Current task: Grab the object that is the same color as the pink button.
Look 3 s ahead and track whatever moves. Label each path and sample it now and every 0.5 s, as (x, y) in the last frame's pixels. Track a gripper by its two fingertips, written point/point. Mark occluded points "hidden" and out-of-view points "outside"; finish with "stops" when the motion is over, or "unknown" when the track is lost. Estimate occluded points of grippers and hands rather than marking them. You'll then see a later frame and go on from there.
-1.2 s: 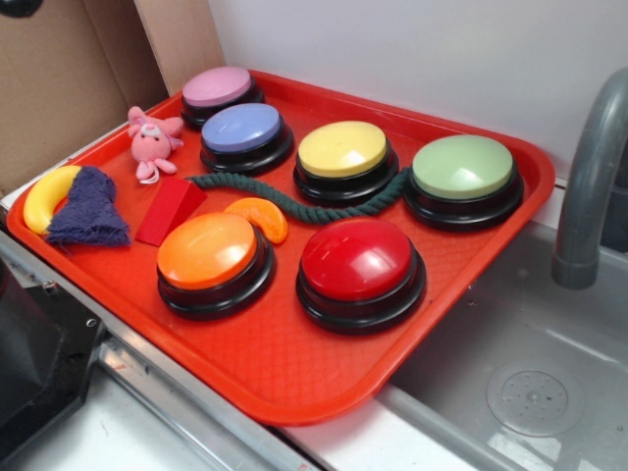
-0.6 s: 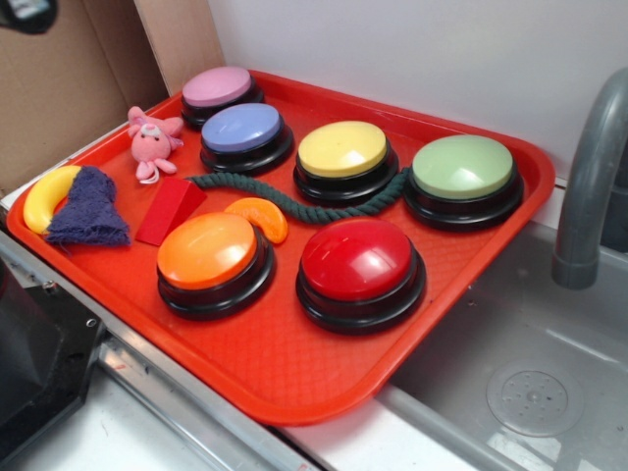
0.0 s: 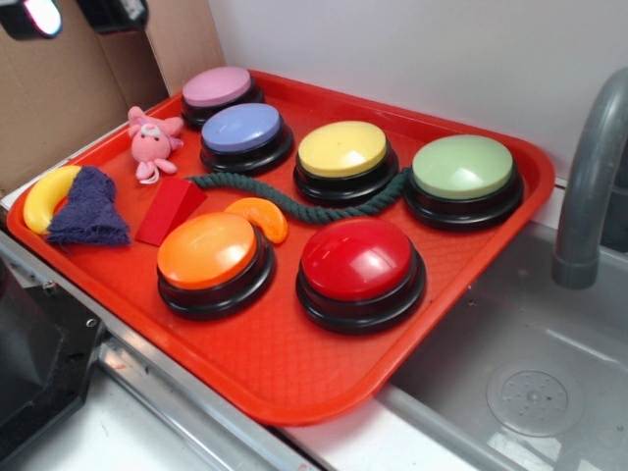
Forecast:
pink plush bunny: (152, 143) (152, 143) (152, 143) (162, 143) (165, 142) (153, 125) (138, 78)
robot's right gripper: (55, 37)/(125, 31) (95, 76)/(160, 55) (125, 123)/(182, 98) (140, 143)/(194, 119) (152, 141)/(186, 124) (145, 122)/(177, 109) (148, 64)/(183, 63)

